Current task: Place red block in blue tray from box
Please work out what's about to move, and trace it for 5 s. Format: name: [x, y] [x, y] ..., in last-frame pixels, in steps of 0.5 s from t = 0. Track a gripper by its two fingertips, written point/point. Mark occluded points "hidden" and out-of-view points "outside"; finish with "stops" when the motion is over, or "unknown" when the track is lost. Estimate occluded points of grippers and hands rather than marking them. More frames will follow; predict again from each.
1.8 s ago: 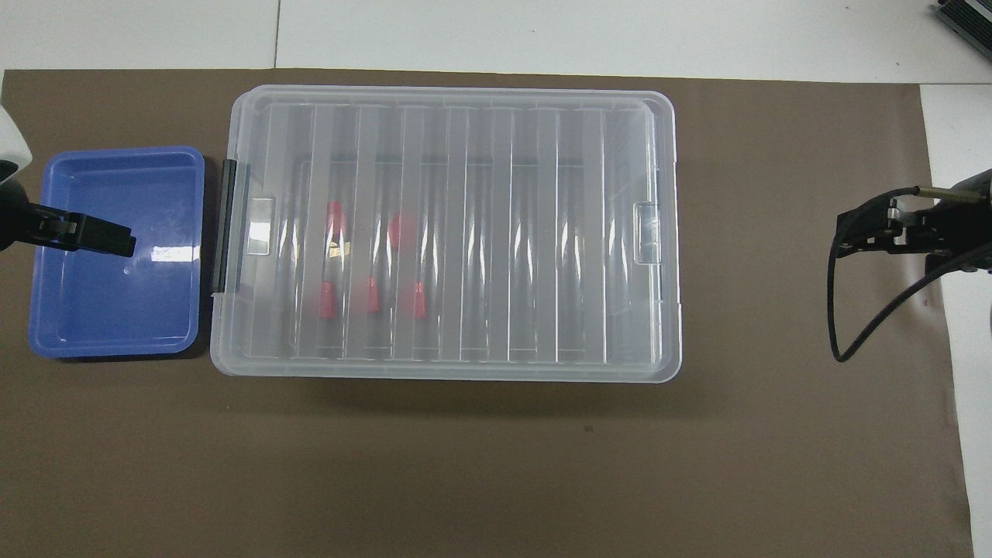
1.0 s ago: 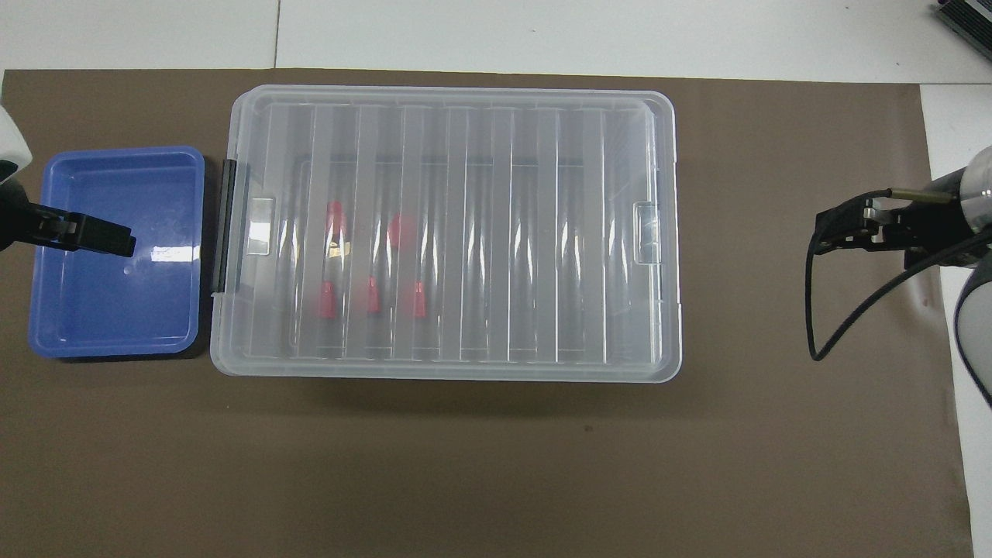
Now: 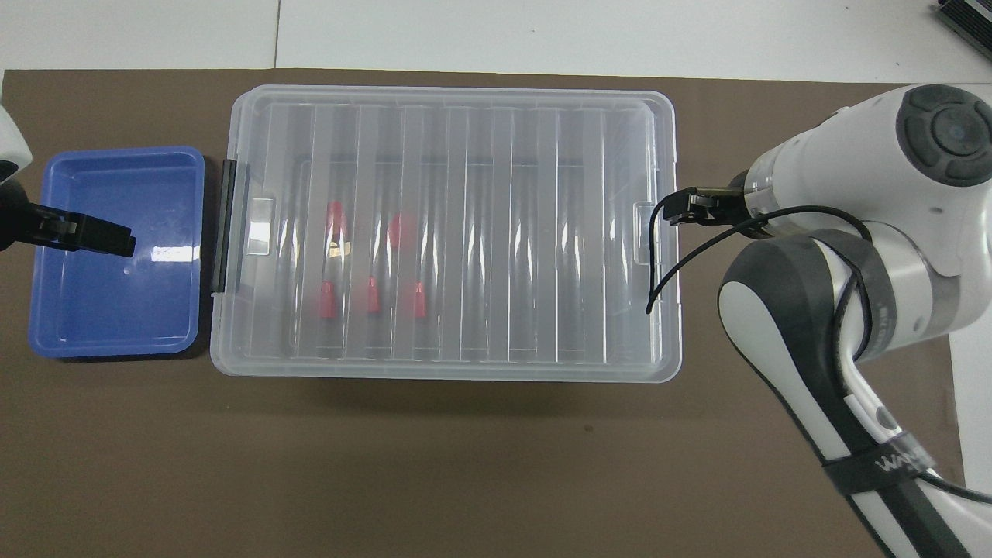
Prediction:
clear plastic box lid: [451, 233] [451, 233] [451, 233] [465, 233] [521, 234] [568, 235] [604, 237] [620, 237] stops
robot's left gripper: [123, 244]/[40, 232] [123, 244]/[40, 232] [123, 244]/[40, 232] [123, 244]/[40, 232] [123, 244]/[40, 232] [123, 244]/[40, 232] [123, 244]/[40, 232] [123, 244]/[40, 232] [121, 245]/[38, 233] [184, 221]/[100, 233] [248, 216]/[172, 237]
robot's right gripper: [744, 226]/[677, 219] [721, 237]/[658, 231] [722, 236]/[659, 232] [742, 231]/[679, 230] [785, 226]/[722, 232] [834, 225]/[772, 240] [873, 222]/[814, 245] [884, 223]/[825, 246] [887, 222]/[828, 245] [881, 227]/[814, 242] [873, 241]/[797, 241]

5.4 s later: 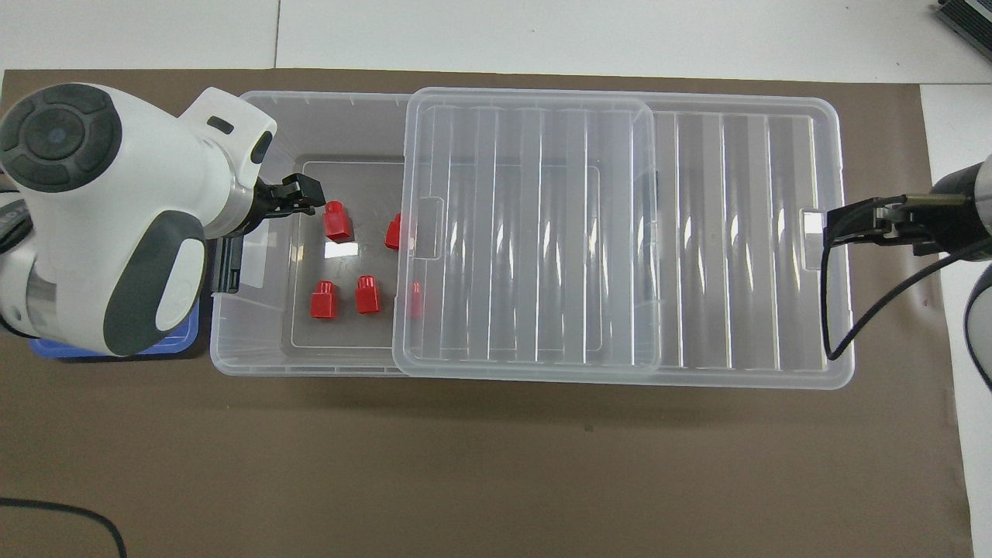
robot's left gripper: [305, 203]/[237, 223] [318, 208]/[255, 223] [354, 209]/[298, 222] [358, 210]/[304, 222] [359, 209]/[305, 221] [359, 208]/[306, 220] [359, 206]/[306, 217] [359, 205]/[308, 216] [345, 209]/[326, 213] [343, 212]/[324, 216] [335, 199]/[315, 205]
robot's right gripper: [910, 244]/[826, 237] [934, 261]/[845, 253] [934, 266]/[846, 257] [934, 266]/[846, 257] [934, 266]/[846, 257] [934, 266]/[846, 257] [934, 266]/[846, 257] [934, 266]/[846, 257] [934, 266]/[846, 257] [936, 263]/[850, 254] [908, 245]/[879, 241]

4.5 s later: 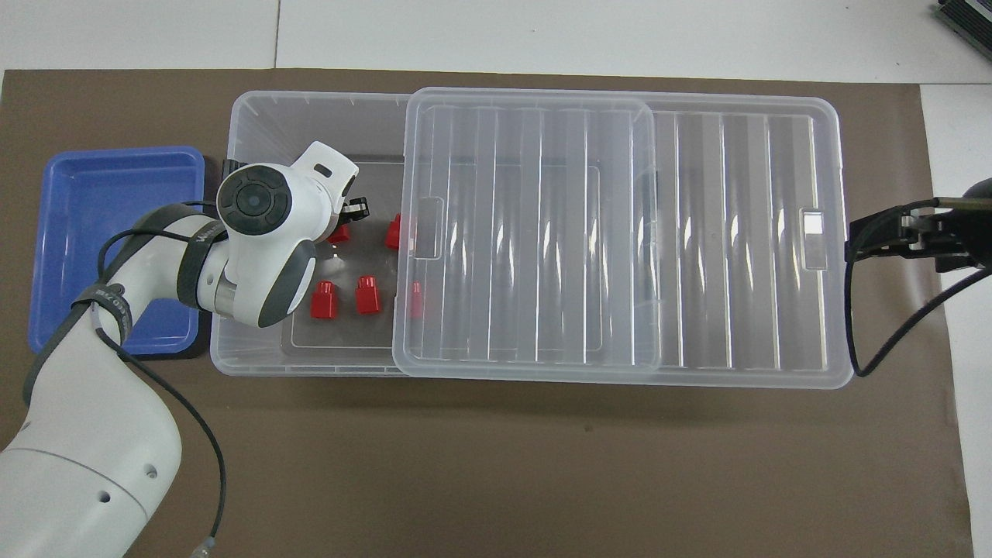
clear plastic box lid: [625, 237] [625, 237] [625, 237] [625, 237] [623, 237] [592, 236] [545, 235] [510, 234] [480, 234] [458, 233] [452, 233]
red block: [333, 226] [323, 215] [267, 228] [143, 227] [61, 217] [64, 229] [99, 253] [120, 263] [133, 263] [140, 258] [143, 251]
robot's left gripper: [343, 212]/[324, 216] [334, 199]/[313, 205] [289, 211]/[264, 219] [158, 209]/[128, 214] [54, 199]/[26, 196] [67, 220]/[42, 217] [120, 249]/[98, 249] [138, 255]/[117, 255] [149, 252]/[130, 254] [150, 245]/[131, 247] [154, 239]/[135, 240]
robot's right gripper: [937, 262]/[850, 254] [906, 243]/[881, 240] [895, 226]/[894, 226] [872, 208]/[871, 208] [850, 207]/[849, 207] [821, 205]/[820, 205] [762, 206]/[761, 206] [723, 215]/[723, 215] [699, 220]/[699, 220] [682, 224]/[682, 224] [682, 224]/[681, 224]

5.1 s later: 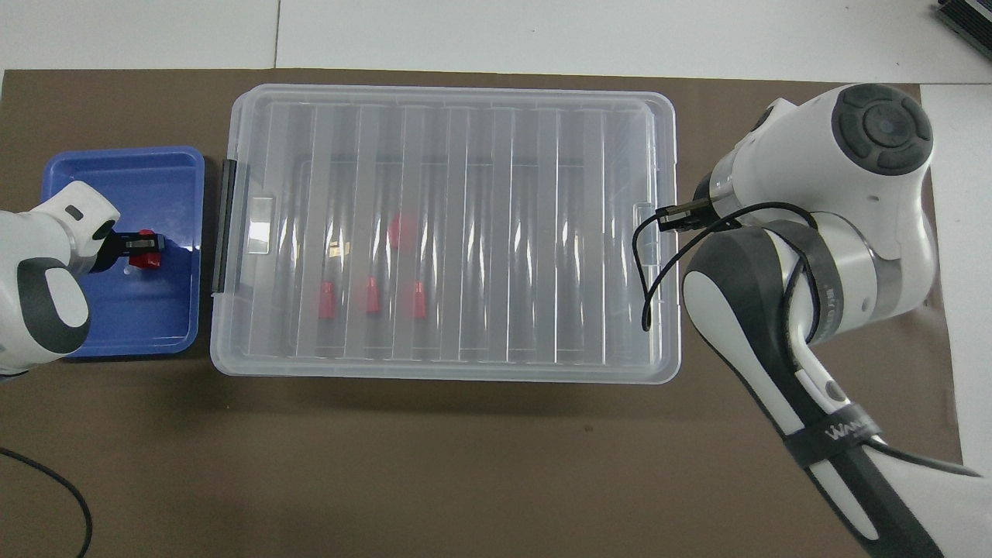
robot's left gripper: [156, 239]/[133, 240] [166, 239]/[113, 240] [156, 239]/[100, 240] [101, 251]/[36, 249] [56, 270]/outside [79, 271]/[1, 265] [138, 282]/[62, 270] [158, 271]/[82, 259] [109, 240]/[21, 224] [119, 247]/[33, 231] [116, 246]/[28, 230]
robot's right gripper: [681, 224]/[681, 224] [677, 226]/[676, 226] [694, 226]/[694, 226] [792, 220]/[764, 220] [904, 228]/[824, 222] [948, 248]/[862, 240] [943, 259]/[856, 252] [941, 262]/[854, 255] [946, 268]/[858, 261] stops

